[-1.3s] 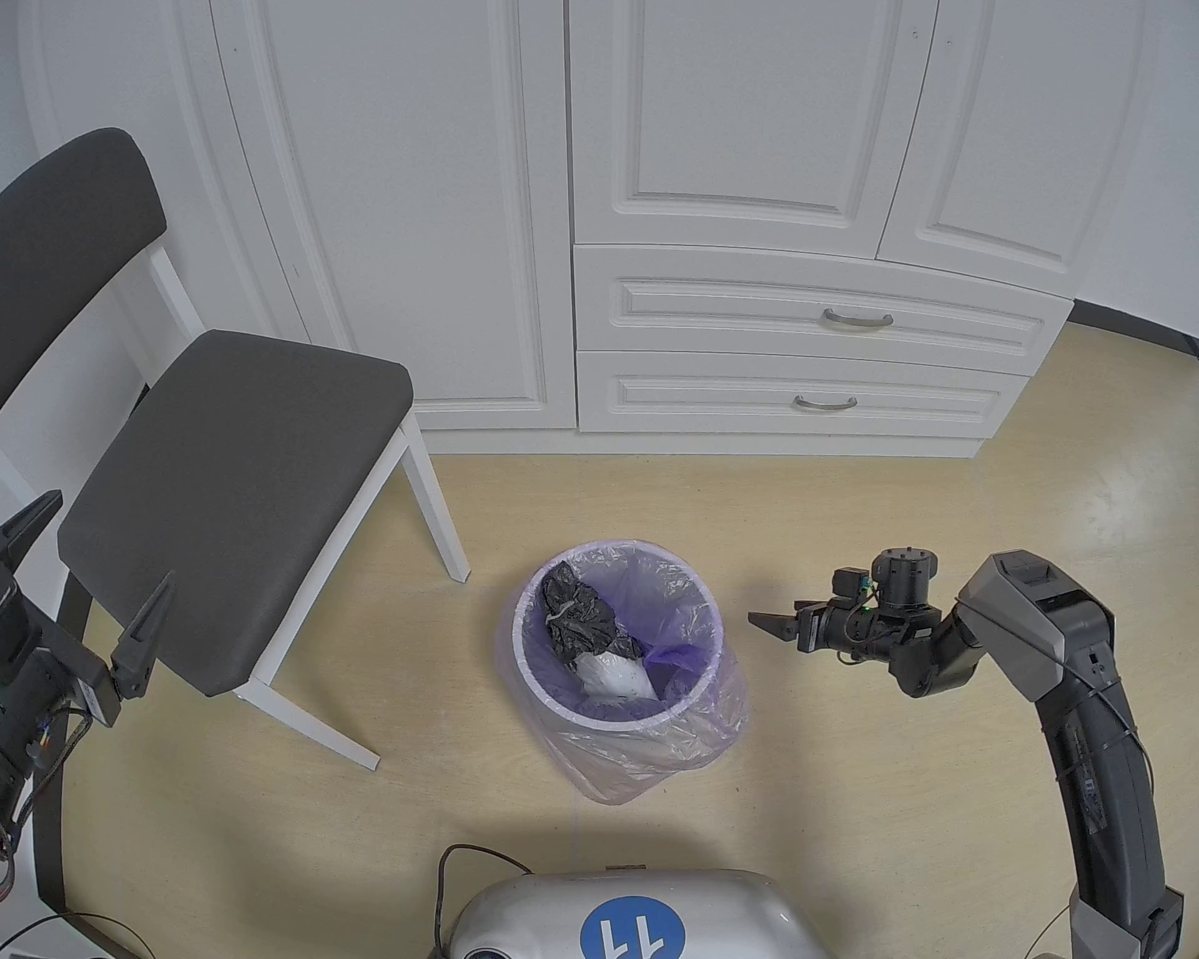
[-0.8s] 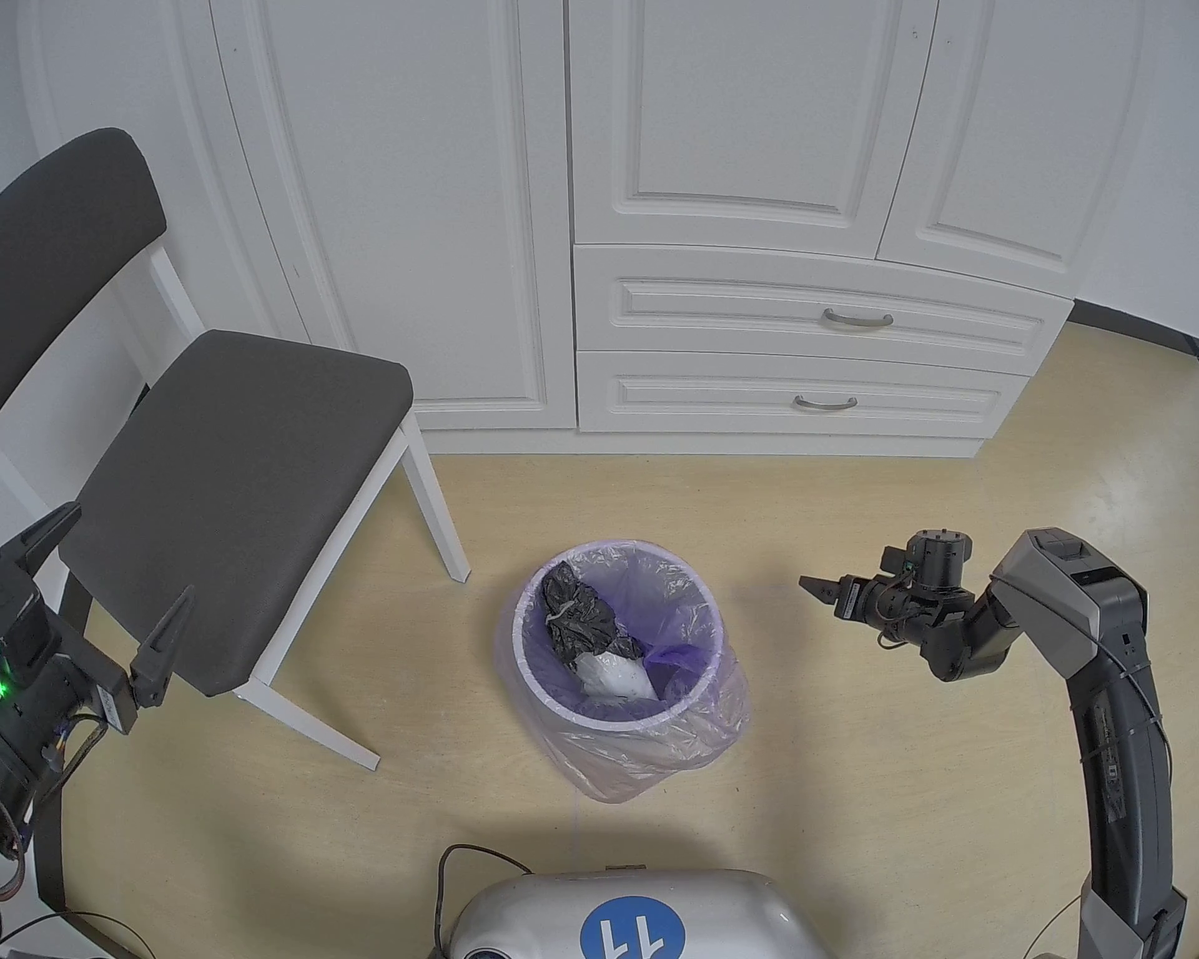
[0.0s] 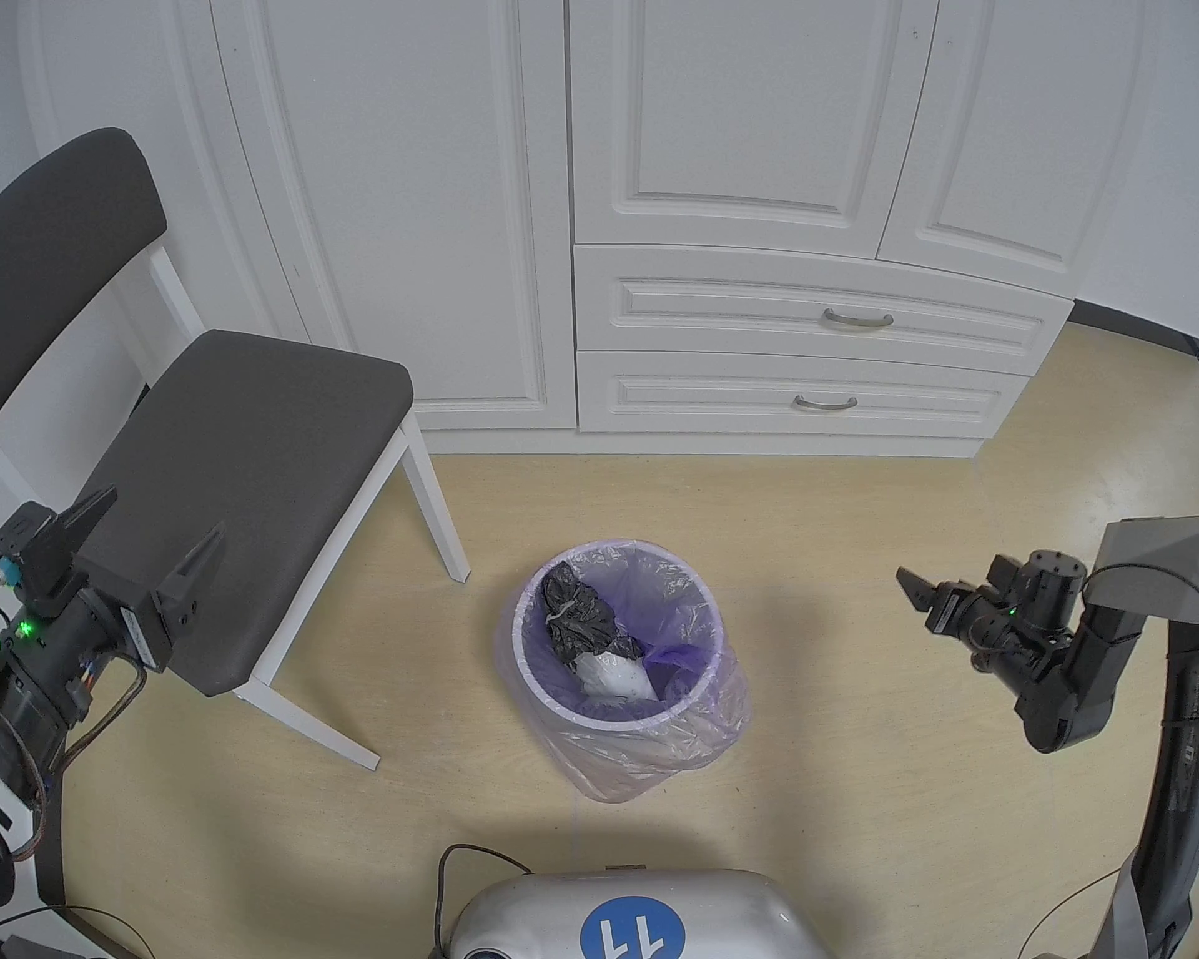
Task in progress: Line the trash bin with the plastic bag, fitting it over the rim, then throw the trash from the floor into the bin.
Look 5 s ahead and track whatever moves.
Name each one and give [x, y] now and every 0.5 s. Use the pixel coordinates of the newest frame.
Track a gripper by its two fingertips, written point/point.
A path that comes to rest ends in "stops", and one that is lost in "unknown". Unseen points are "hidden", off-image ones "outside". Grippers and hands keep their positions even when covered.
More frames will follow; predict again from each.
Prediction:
robot's left gripper: [114, 493]/[219, 529] [126, 438]/[230, 451] [201, 504]/[312, 541] [355, 656]/[458, 716] [409, 649]/[501, 701] [251, 500]/[365, 536] outside/[80, 395] outside outside [2, 779]/[77, 801] [50, 806]/[135, 847]
robot's right gripper: [902, 572]/[959, 584] [947, 468]/[1027, 461] [976, 503]/[1070, 461] [1021, 494]/[1112, 451] [1017, 500]/[1108, 456] [1121, 464]/[1198, 445] outside outside outside outside [1152, 779]/outside

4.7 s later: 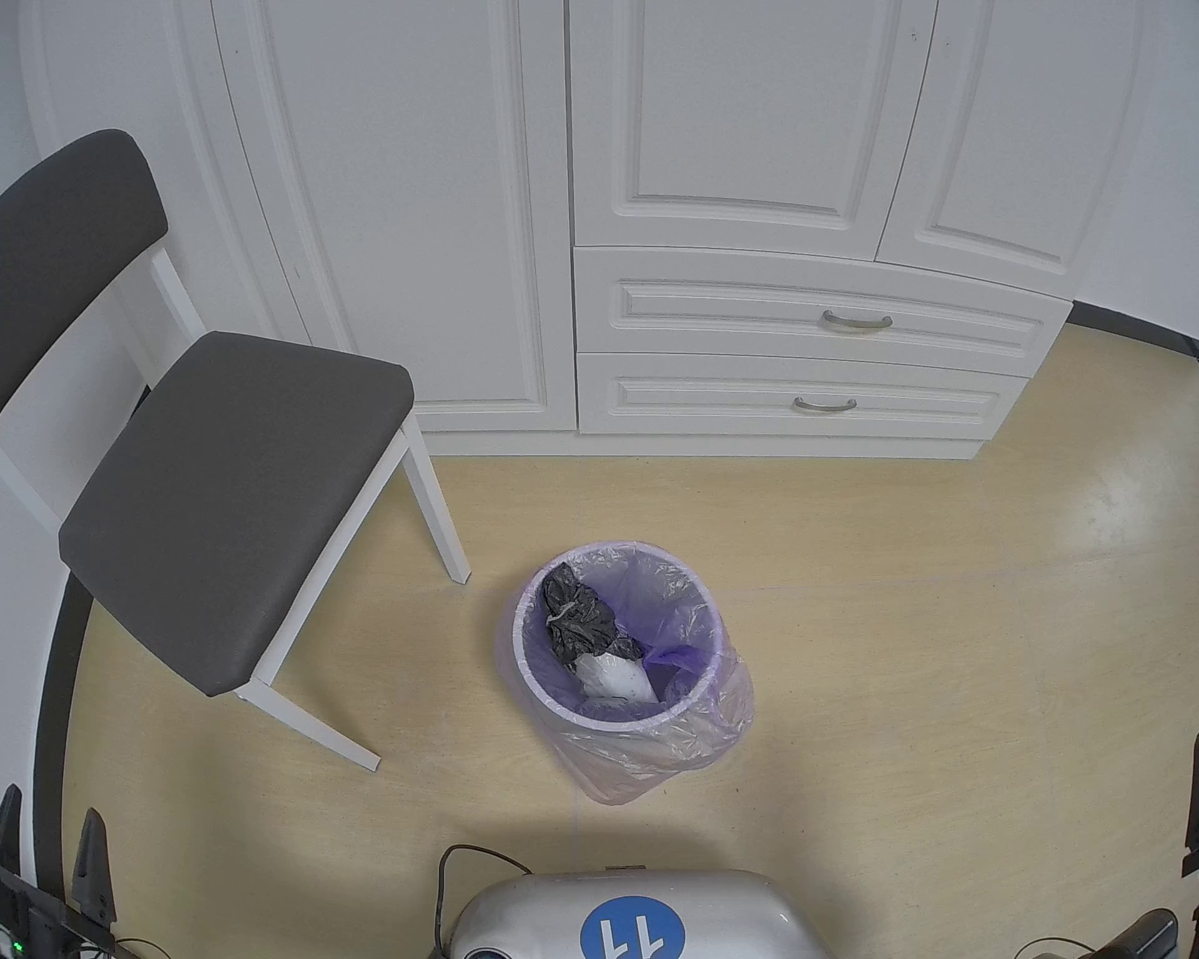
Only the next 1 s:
robot's left gripper: [18, 792]/[95, 815] [52, 807]/[137, 849] [52, 806]/[138, 850]
robot's right gripper: outside [1141, 790]/outside [1122, 809]/[1188, 763]

